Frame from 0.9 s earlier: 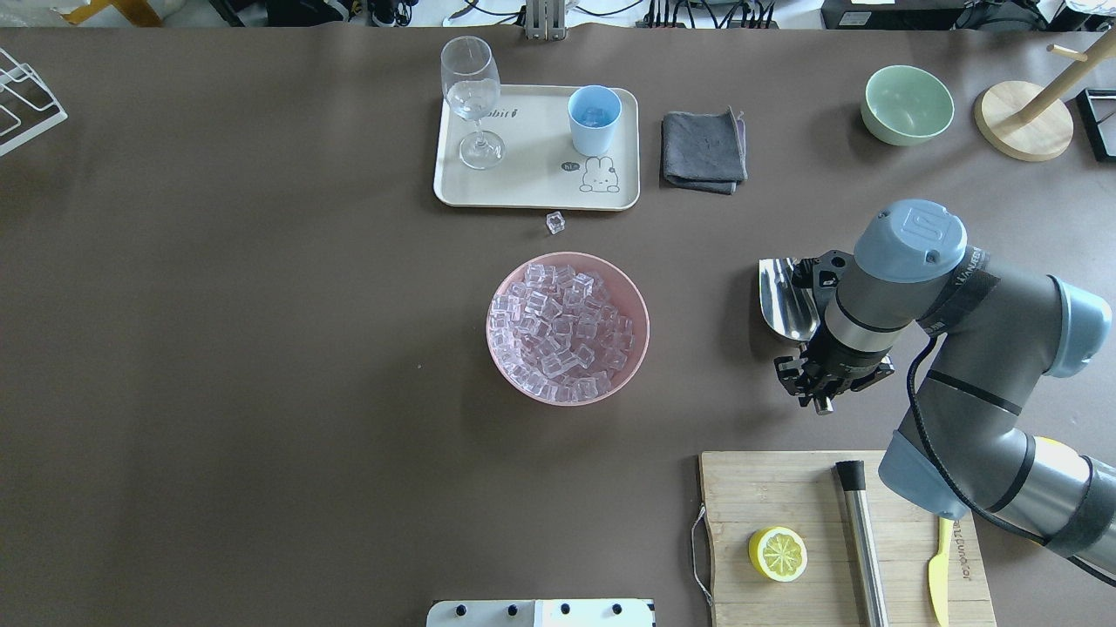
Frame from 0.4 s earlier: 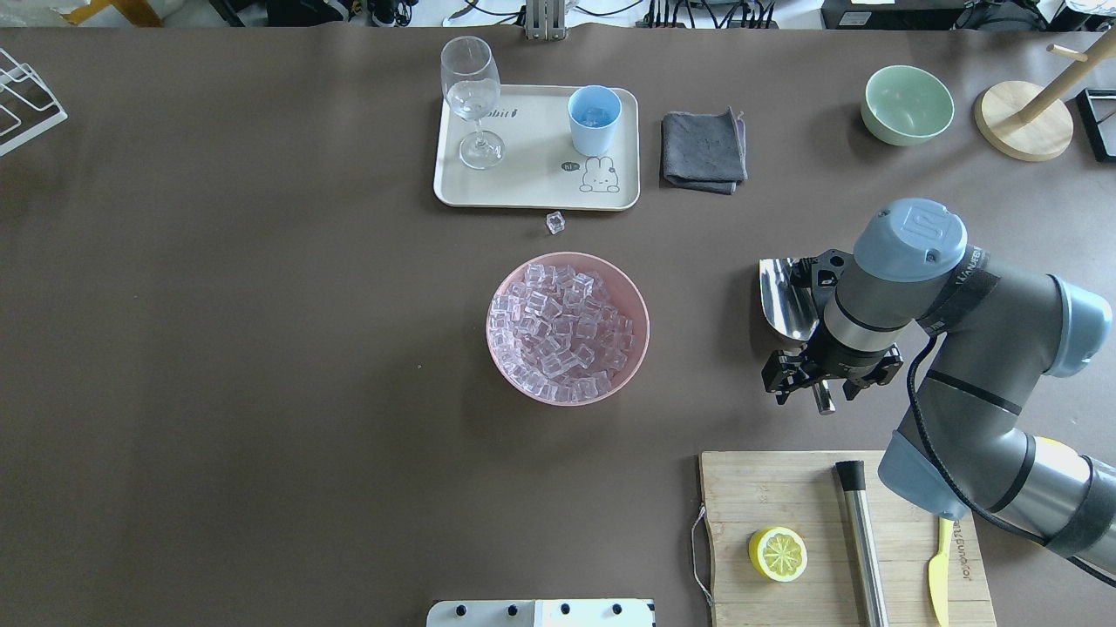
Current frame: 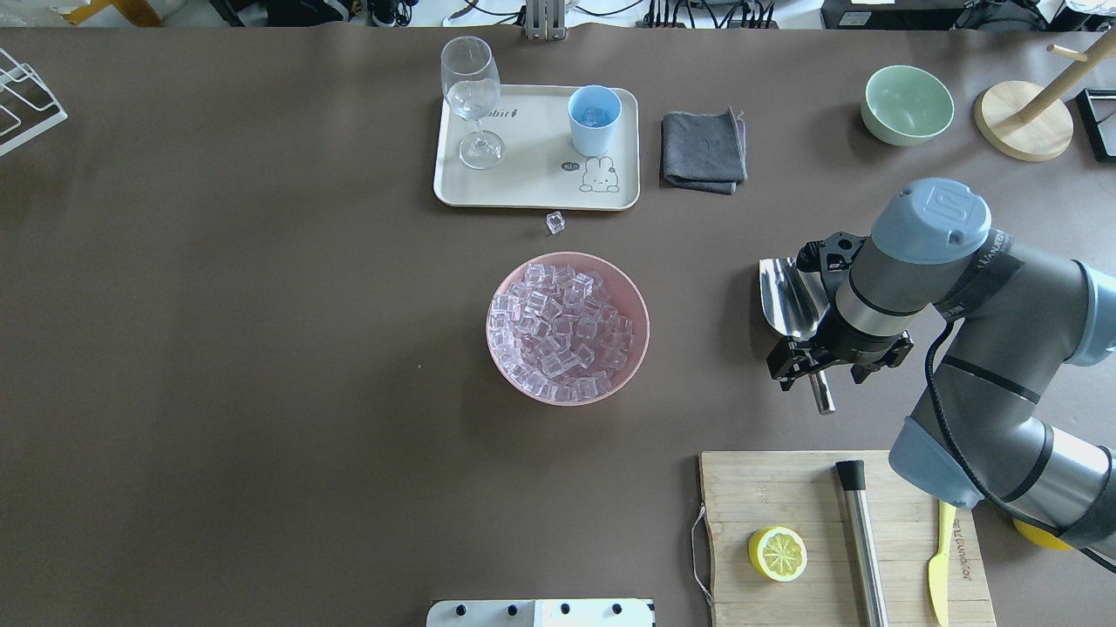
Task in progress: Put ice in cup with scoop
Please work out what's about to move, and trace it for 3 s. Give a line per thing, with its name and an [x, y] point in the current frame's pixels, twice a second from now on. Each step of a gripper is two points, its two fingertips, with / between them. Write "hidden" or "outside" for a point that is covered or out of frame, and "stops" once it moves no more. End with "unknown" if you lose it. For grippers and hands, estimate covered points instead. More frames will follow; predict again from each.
robot's right gripper: [793, 373]/[859, 364] [880, 300]/[955, 295] [1077, 268]/outside outside outside stops

